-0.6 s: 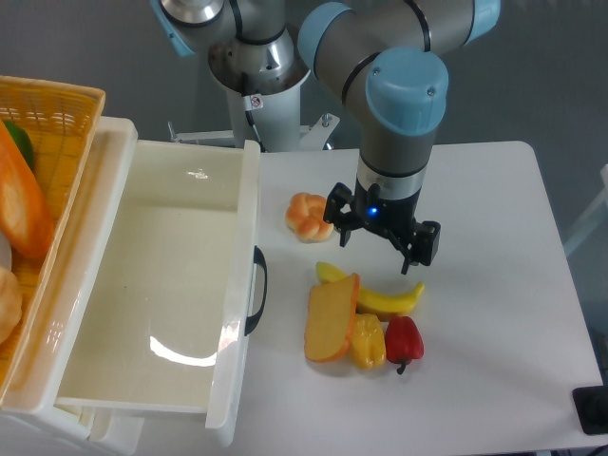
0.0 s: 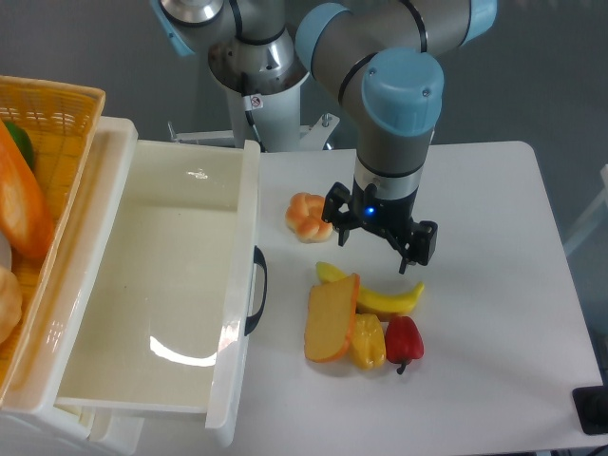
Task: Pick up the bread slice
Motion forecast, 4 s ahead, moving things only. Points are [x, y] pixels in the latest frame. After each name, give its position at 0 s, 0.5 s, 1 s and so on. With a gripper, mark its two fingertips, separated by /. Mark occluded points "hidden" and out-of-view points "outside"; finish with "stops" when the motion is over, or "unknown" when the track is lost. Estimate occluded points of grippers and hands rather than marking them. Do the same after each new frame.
bread slice: [332, 319] [332, 319] [332, 319] [332, 319] [332, 319] [332, 319] [325, 320] [327, 319] [329, 301]
gripper: [401, 267]/[346, 241] [393, 273]/[339, 249] [383, 280]/[333, 256] [378, 290]/[330, 267] [382, 305]/[335, 283] [373, 304]/[333, 284] [345, 295]/[344, 294] [346, 291]/[346, 291] [349, 272]/[349, 272]

